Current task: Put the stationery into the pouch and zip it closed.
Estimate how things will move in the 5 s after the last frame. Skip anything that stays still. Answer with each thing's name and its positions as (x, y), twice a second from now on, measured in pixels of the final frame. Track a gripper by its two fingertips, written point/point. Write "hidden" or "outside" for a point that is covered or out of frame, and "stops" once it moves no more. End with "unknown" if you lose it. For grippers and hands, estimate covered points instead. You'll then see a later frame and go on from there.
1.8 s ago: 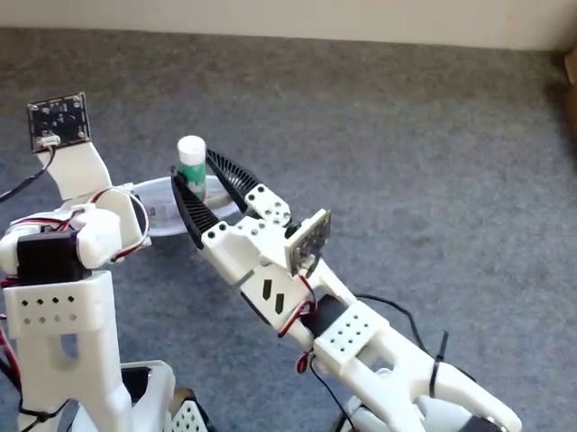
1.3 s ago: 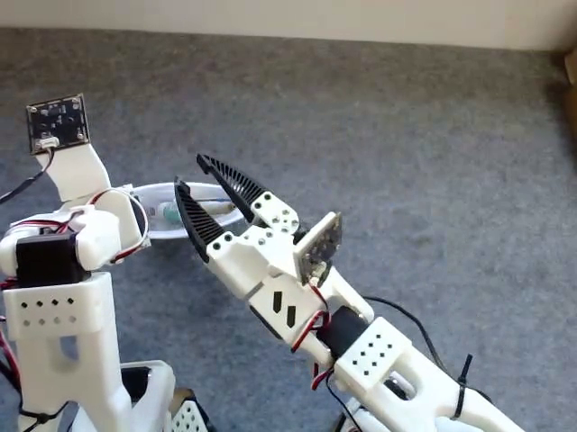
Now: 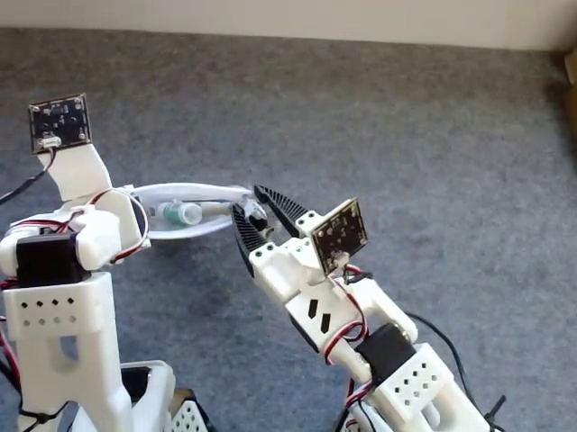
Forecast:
translucent zipper pouch: (189, 211) (189, 212) (189, 212) (189, 212) (189, 212) (189, 212) (191, 217) (196, 214) (206, 202) (231, 173) (257, 176)
green and white glue stick: (179, 212) (179, 212) (179, 213) (179, 213) (179, 213) (179, 212) (180, 218) (186, 215) (192, 210) hidden hidden
left gripper: (129, 203)/(147, 212) (129, 203)/(147, 212) (129, 204)/(147, 212) (129, 204)/(147, 212) (129, 204)/(147, 212) (129, 204)/(147, 212) (130, 205)/(150, 212) (128, 200)/(165, 200) (134, 185)/(189, 179) (169, 146)/(232, 147) (183, 149)/(250, 157)
right gripper: (234, 204)/(255, 186) (270, 207)/(293, 189) (255, 217)/(294, 202) (243, 222)/(282, 196) (242, 220)/(275, 190) (242, 219)/(259, 196) (247, 231)/(258, 217) (252, 244)/(260, 234) (256, 254)/(264, 245) (261, 251)/(270, 243) (261, 252)/(269, 244)

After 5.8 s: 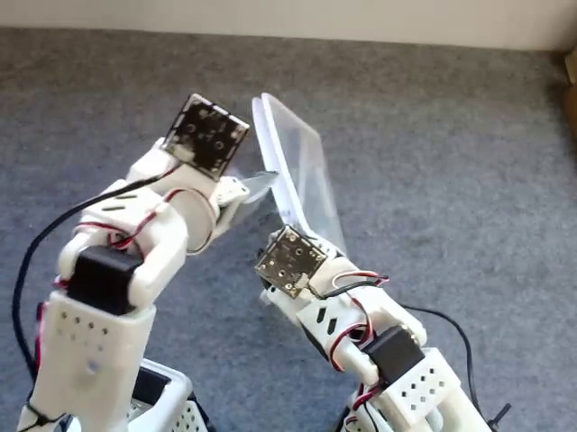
translucent zipper pouch: (299, 182) (304, 192) (299, 217) (301, 217) (303, 218) (312, 221) (323, 224) (318, 224) (314, 225) stops
green and white glue stick: hidden hidden (334, 226) (335, 226) (336, 226) (341, 218) (346, 208) (345, 211) stops
left gripper: (206, 153)/(278, 173) (173, 160)/(251, 177) (195, 187)/(258, 198) (198, 190)/(262, 201) (201, 194)/(267, 205) (215, 208)/(273, 224) (231, 225)/(279, 247) (205, 213)/(257, 226) (179, 200)/(235, 206) (169, 197)/(226, 200) (169, 198)/(225, 201)
right gripper: (261, 253)/(269, 245) (268, 266)/(275, 257) (269, 298)/(276, 291) (274, 297)/(282, 290) (280, 297)/(287, 289) (292, 292)/(302, 280) (305, 286)/(318, 270) (301, 298)/(317, 279) (297, 310)/(316, 289) (293, 323)/(314, 301) (297, 333)/(317, 312)

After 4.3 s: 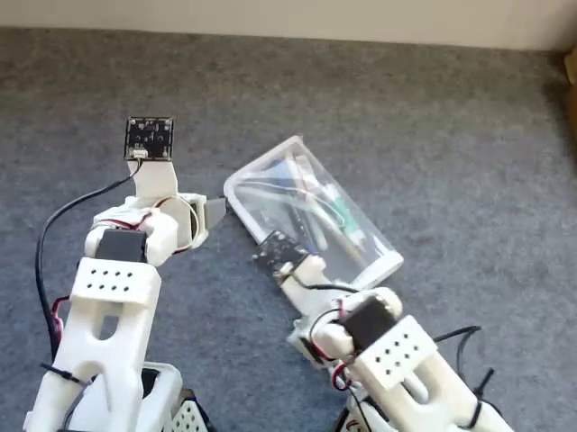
translucent zipper pouch: (312, 225) (312, 225) (312, 225) (312, 225) (312, 225) (312, 225) (312, 225) (316, 214) (321, 203) (331, 199) (341, 194)
green and white glue stick: (344, 214) (344, 214) (344, 214) (344, 214) (344, 214) (344, 214) (344, 214) (350, 214) (355, 214) (356, 194) (357, 174)
left gripper: (169, 196)/(226, 199) (169, 198)/(225, 201) (169, 198)/(225, 201) (169, 198)/(225, 201) (169, 198)/(225, 201) (169, 198)/(226, 201) (170, 198)/(226, 202) (184, 180)/(246, 185) (198, 162)/(266, 169) (219, 175)/(279, 184) (239, 189)/(292, 199)
right gripper: (293, 319)/(313, 297) (294, 329)/(315, 308) (301, 339)/(321, 318) (308, 337)/(319, 324) (310, 335)/(318, 325) (314, 334)/(321, 325) (321, 332)/(328, 324) (323, 307)/(331, 300) (325, 282)/(334, 275) (334, 257)/(344, 251) (344, 231)/(354, 227)

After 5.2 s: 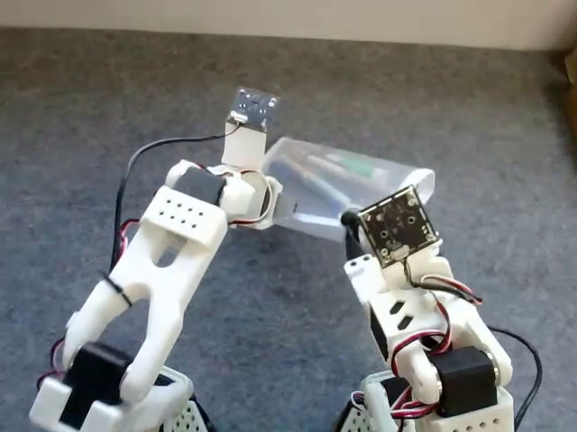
translucent zipper pouch: (345, 192) (324, 179) (307, 165) (297, 166) (275, 202) (298, 216) (311, 218) (308, 202) (304, 178) (292, 172) (270, 191)
left gripper: (247, 194)/(297, 205) (238, 179)/(295, 189) (227, 168)/(290, 187) (218, 171)/(281, 193) (209, 180)/(276, 209) (219, 193)/(276, 230) (238, 197)/(278, 229) (251, 202)/(279, 223) (255, 204)/(275, 219) (251, 213)/(264, 223) (233, 231)/(245, 237)
right gripper: (348, 221)/(358, 217) (353, 192)/(371, 184) (350, 181)/(371, 171) (344, 121)/(364, 112) (290, 190)/(306, 177) (274, 223)/(287, 210) (268, 235)/(280, 221) (284, 220)/(296, 208) (311, 196)/(325, 185) (323, 170)/(337, 161) (311, 143)/(324, 136)

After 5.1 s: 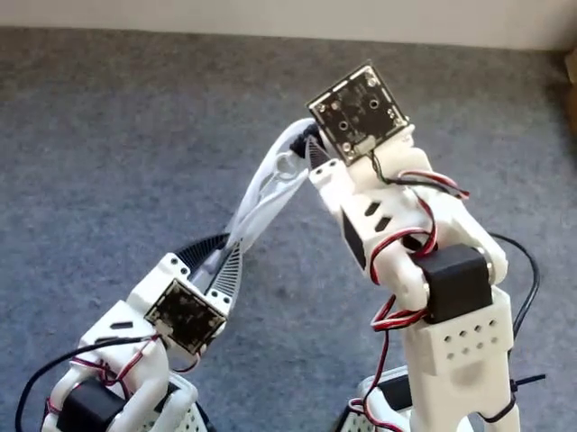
translucent zipper pouch: (265, 195) (273, 199) (274, 200) (274, 201) (275, 202) (276, 198) (278, 190) (300, 192) (342, 224) (345, 271) (343, 287)
left gripper: (229, 235)/(241, 240) (224, 242)/(234, 250) (220, 241)/(231, 249) (217, 241)/(227, 247) (215, 240)/(225, 245) (214, 239)/(224, 244) (216, 230)/(227, 234) (233, 217)/(251, 229) (252, 218)/(289, 247) (239, 215)/(283, 251) (224, 216)/(249, 234)
right gripper: (309, 138)/(321, 131) (353, 124)/(364, 118) (389, 141)/(399, 134) (424, 157)/(434, 150) (453, 177)/(465, 171) (418, 212)/(445, 207) (357, 230)/(391, 219) (355, 222)/(387, 213) (379, 213)/(411, 211) (379, 213)/(407, 212) (379, 215)/(402, 213)

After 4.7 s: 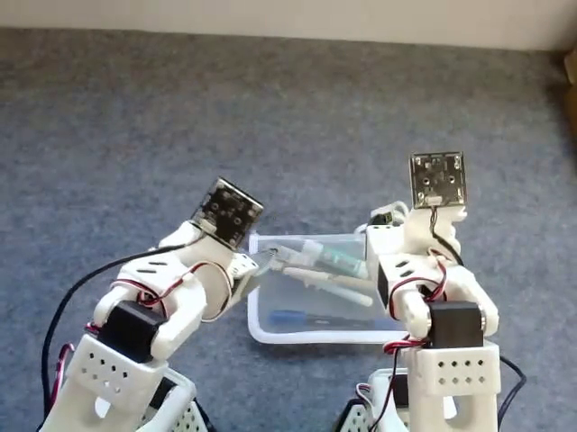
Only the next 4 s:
left gripper: (233, 214)/(278, 250) (219, 217)/(230, 223) (199, 221)/(209, 225) (183, 231)/(192, 234) (169, 247)/(178, 249) (162, 268)/(171, 270) (165, 293)/(174, 295) stops
right gripper: (379, 214)/(406, 212) (379, 215)/(399, 213) (379, 245)/(396, 244) (376, 268)/(390, 267) (371, 287)/(383, 285) (368, 298)/(379, 296) stops

